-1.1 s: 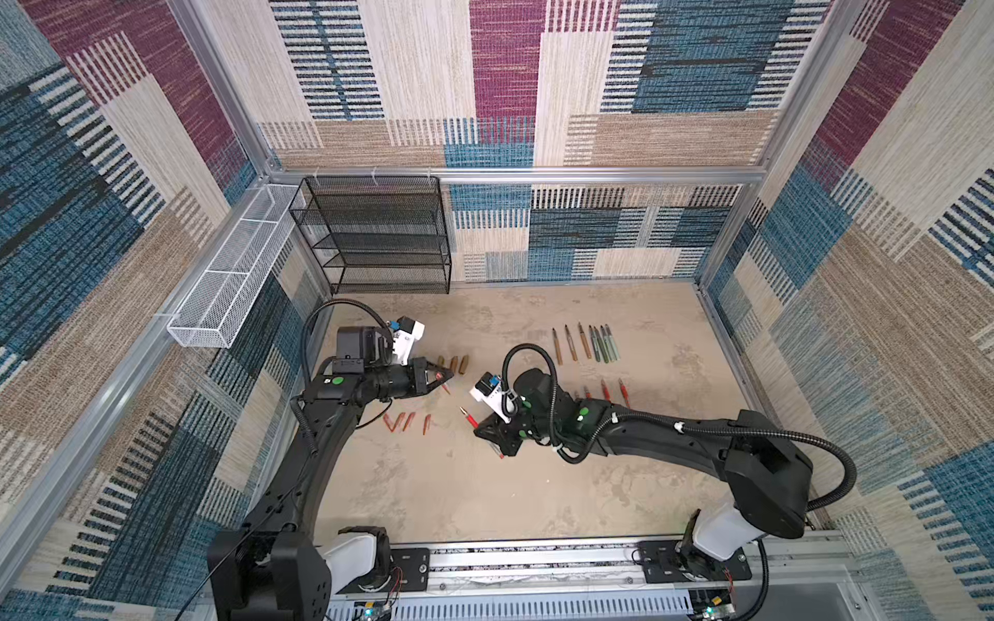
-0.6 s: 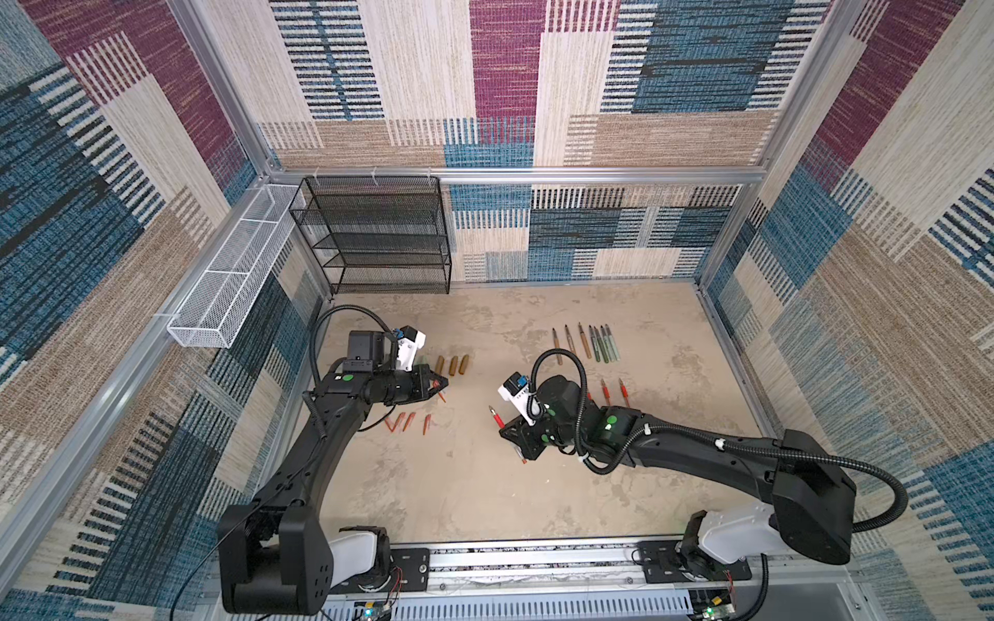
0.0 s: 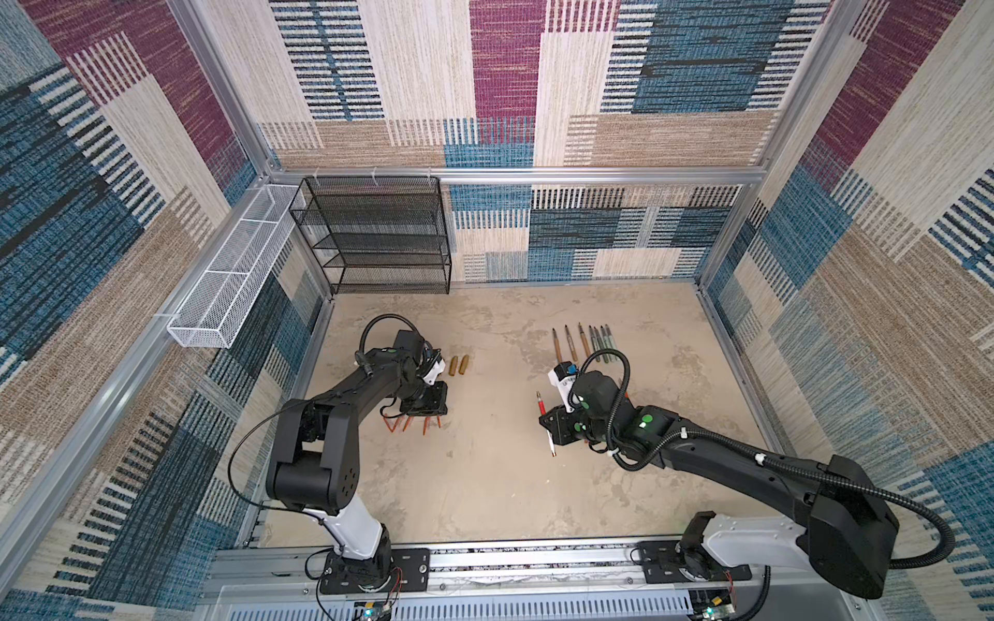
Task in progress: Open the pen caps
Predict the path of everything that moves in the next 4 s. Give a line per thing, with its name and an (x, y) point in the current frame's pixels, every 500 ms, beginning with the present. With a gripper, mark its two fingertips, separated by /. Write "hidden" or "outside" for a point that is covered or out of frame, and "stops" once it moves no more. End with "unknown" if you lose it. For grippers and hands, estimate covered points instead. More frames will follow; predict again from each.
red pen: (547, 424) (555, 424) (561, 423) (563, 421) (564, 421) (565, 422) (571, 422) stops
robot's left gripper: (443, 412)/(446, 412) (438, 422)/(445, 422) (435, 413)/(447, 413) (422, 404)/(448, 408) (398, 391)/(437, 397) (382, 389)/(423, 399) (386, 378)/(425, 385) (389, 380)/(427, 386) (385, 368)/(423, 372)
robot's right gripper: (541, 420)/(543, 419) (554, 421)/(557, 421) (557, 417)/(559, 417) (554, 411)/(557, 411) (558, 418)/(565, 418) (557, 400)/(573, 400) (588, 344)/(627, 345) (624, 352)/(664, 350) (637, 355)/(675, 352)

